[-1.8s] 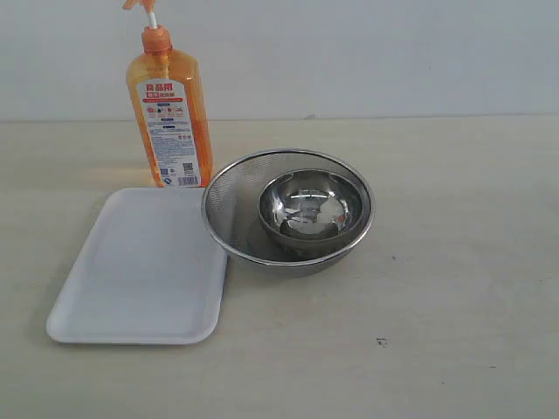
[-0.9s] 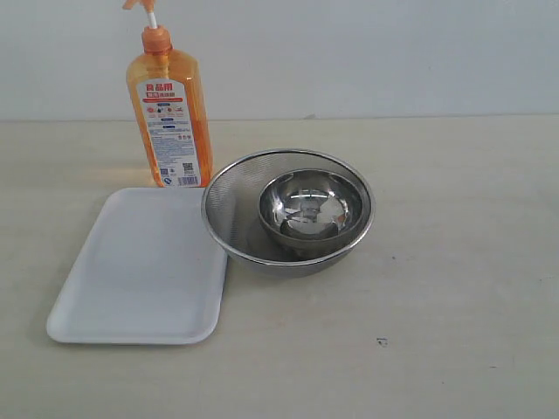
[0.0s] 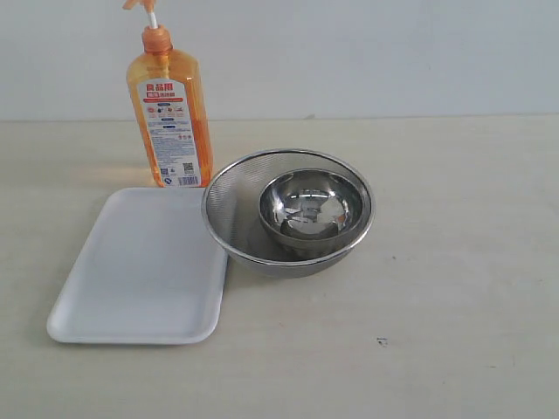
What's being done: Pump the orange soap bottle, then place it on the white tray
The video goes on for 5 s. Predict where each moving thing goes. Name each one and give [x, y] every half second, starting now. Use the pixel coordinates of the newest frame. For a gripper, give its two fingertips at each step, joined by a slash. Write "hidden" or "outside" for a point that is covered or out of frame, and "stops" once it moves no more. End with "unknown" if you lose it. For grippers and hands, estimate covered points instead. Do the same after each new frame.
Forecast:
robot's right gripper: outside outside outside outside outside outside outside [370, 0]/outside outside [252, 20]/[252, 20] [283, 36]/[283, 36]

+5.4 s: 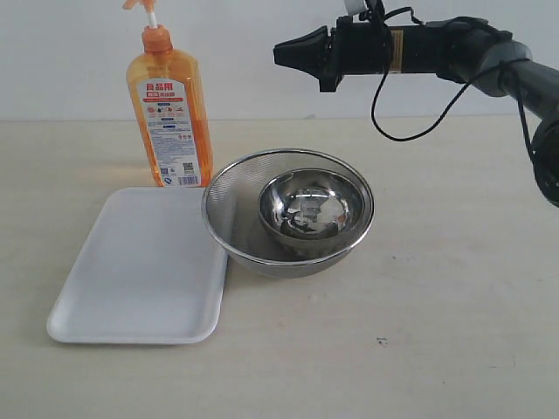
robot's right gripper: [281, 56]/[281, 56] [242, 71]/[242, 71] [243, 69]/[243, 69] [254, 60]/[254, 60] [314, 45]/[314, 45] [360, 71]/[360, 71] [412, 110]/[412, 110] [427, 126]/[427, 126] [426, 130]/[426, 130] [423, 139]/[423, 139] [425, 143]/[425, 143]

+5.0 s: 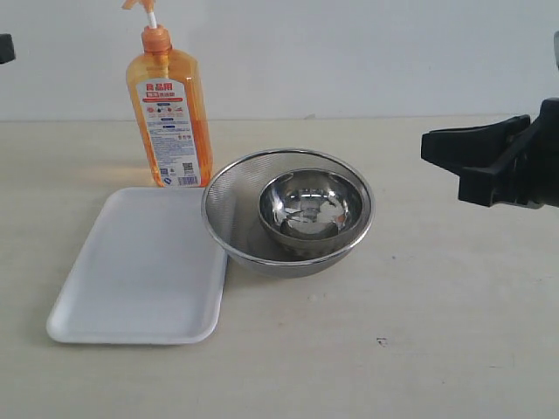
orange soap pump bottle: [170, 110] [170, 110] [170, 110] [170, 110] [170, 110] [170, 110] [171, 110] [173, 110] [175, 111] [183, 113] [185, 114]
robot's left gripper: outside outside [21, 63]/[22, 64] [99, 87]/[100, 89] [103, 85]/[118, 111] [115, 82]/[132, 111] [135, 71]/[154, 97] [164, 76]/[181, 108] [166, 75]/[184, 109] [178, 77]/[195, 114] [179, 82]/[192, 113]
robot's right gripper: [425, 143]/[425, 143] [425, 144]/[425, 144] [421, 143]/[421, 143] [412, 140]/[412, 140] [406, 145]/[406, 145] stops

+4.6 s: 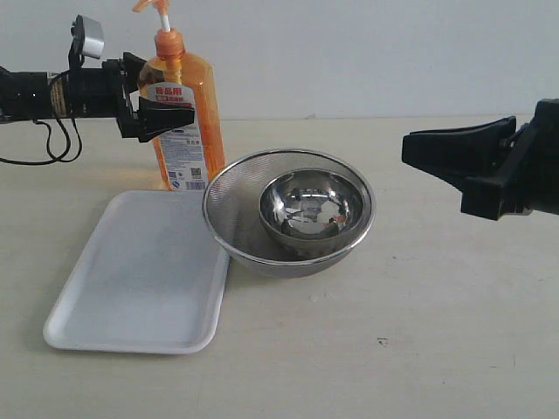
orange soap pump bottle: [183, 113] [185, 114] [187, 111] [188, 106] [190, 107] [190, 107] [190, 105] [187, 88] [201, 47] [281, 31] [398, 73]
robot's left gripper: [178, 77]/[195, 115] [179, 82]/[192, 112] [178, 80]/[192, 108] [175, 75]/[191, 97] [174, 71]/[194, 97] [180, 70]/[203, 96] [190, 72]/[211, 95] [186, 66]/[208, 84] [179, 0]/[202, 17] outside outside/[460, 15]
robot's right gripper: [406, 145]/[406, 145] [406, 145]/[406, 145] [405, 145]/[405, 145] [404, 145]/[404, 145] [404, 144]/[404, 144] [403, 144]/[403, 144] [402, 144]/[402, 144] [418, 141]/[418, 141] [462, 147]/[462, 147] [554, 174]/[554, 174] outside

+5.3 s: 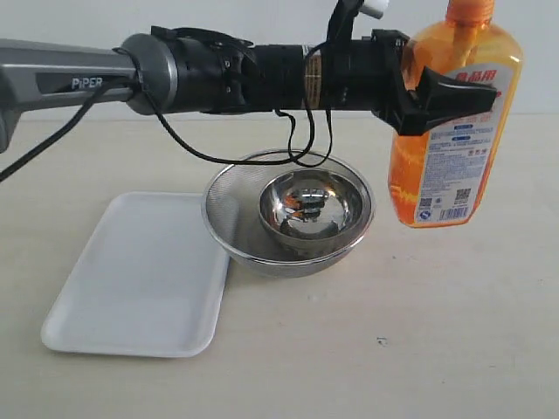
orange soap pump bottle: [454, 114] [459, 159] [455, 170] [452, 181] [451, 184] stops
robot's left gripper: [460, 59]/[490, 90] [467, 109]/[496, 143] [459, 136]/[489, 168] [459, 136]/[489, 168] [464, 123]/[498, 157] [468, 109]/[504, 143] [430, 94]/[464, 122] [386, 54]/[405, 69] [336, 100]/[349, 118] [397, 167]/[418, 197] [427, 171]/[429, 173]
robot's right gripper: outside outside outside outside outside outside outside outside [517, 168]/[517, 168] [507, 168]/[507, 168] [505, 169]/[505, 169]

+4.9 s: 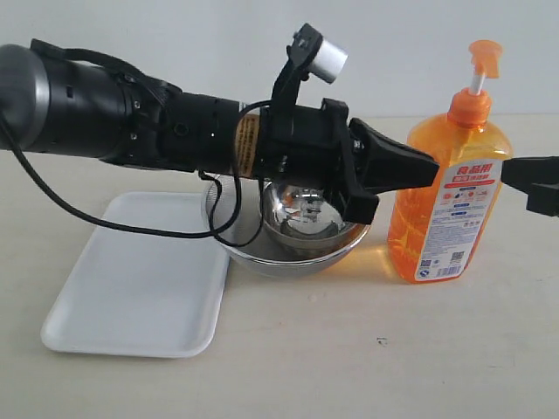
orange soap pump bottle: [451, 187] [451, 187] [448, 185] [441, 180] [434, 175] [431, 173] stops
robot's left gripper: [429, 166]/[432, 169] [429, 190]/[432, 192] [445, 199]/[447, 202] [435, 180]/[438, 183] [422, 175]/[425, 177] [420, 187]/[422, 189] [412, 176]/[415, 178] [392, 152]/[394, 154] [329, 120]/[332, 123] [314, 122]/[316, 124] [314, 122]/[316, 124]
robot's right gripper: [506, 169]/[506, 169] [502, 167]/[502, 167] [499, 164]/[499, 164] [497, 164]/[497, 164] [498, 165]/[498, 165] [490, 163]/[499, 161] [463, 162]/[522, 143] [439, 174]/[494, 154] [430, 166]/[482, 145] [406, 163]/[452, 139] [398, 165]/[434, 147]

